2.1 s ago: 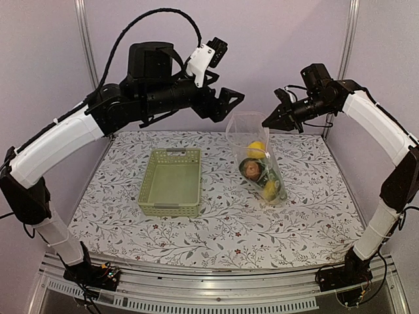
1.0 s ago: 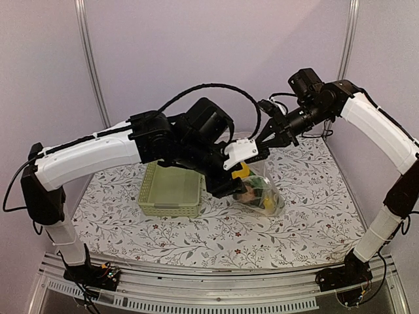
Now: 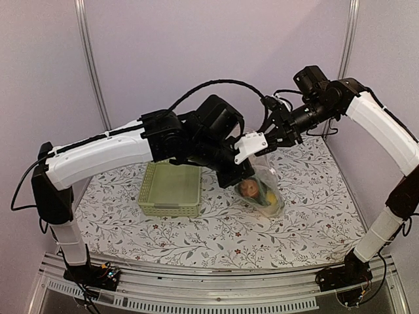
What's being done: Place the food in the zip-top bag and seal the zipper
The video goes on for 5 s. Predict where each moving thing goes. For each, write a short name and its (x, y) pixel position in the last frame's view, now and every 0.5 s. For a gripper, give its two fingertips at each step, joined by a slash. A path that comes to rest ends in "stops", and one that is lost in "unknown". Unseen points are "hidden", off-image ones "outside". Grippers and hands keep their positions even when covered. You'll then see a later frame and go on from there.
clear zip-top bag of food: (255, 175) (255, 177) (254, 175) (253, 174) (252, 174) (252, 174) (251, 174) (251, 175) (249, 178) (248, 180) (249, 183)
robot's left gripper: (252, 173)/(252, 173) (258, 160)/(258, 160) (254, 153)/(254, 153) (255, 152)/(255, 152) (254, 151)/(254, 151) (255, 151)/(255, 151) (255, 151)/(255, 151) (255, 151)/(255, 151) (245, 131)/(256, 142) (257, 124)/(264, 134) (264, 136)/(268, 144)
robot's right gripper: (257, 140)/(261, 145) (275, 135)/(279, 140) (279, 138)/(281, 140) (276, 141)/(278, 139) (271, 145)/(273, 143) (271, 148)/(273, 146) (271, 145)/(272, 144) (270, 146)/(271, 146) (269, 148)/(270, 147) (267, 153)/(267, 153) (268, 154)/(268, 154)

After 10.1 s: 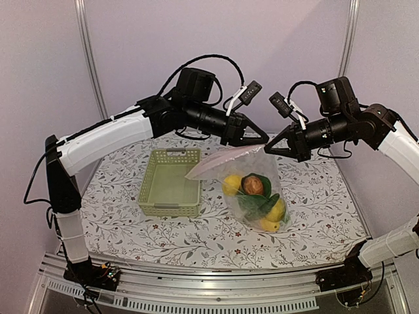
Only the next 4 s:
clear zip-top bag of food: (247, 183) (249, 182) (250, 181) (244, 179) (244, 179) (247, 181) (255, 199) (252, 237) (249, 266)
robot's left gripper: (266, 139)/(267, 140) (264, 140)/(264, 140) (243, 148)/(244, 149) (216, 159)/(217, 160) (193, 167)/(193, 168) (179, 164)/(182, 169) (178, 131)/(190, 138) (176, 117)/(190, 122) (150, 110)/(175, 114)
robot's right gripper: (265, 150)/(265, 150) (269, 146)/(269, 146) (274, 143)/(274, 143) (274, 143)/(275, 143) (275, 142)/(275, 142) (275, 141)/(276, 141) (272, 130)/(280, 126) (272, 120)/(282, 118) (288, 110)/(314, 114)

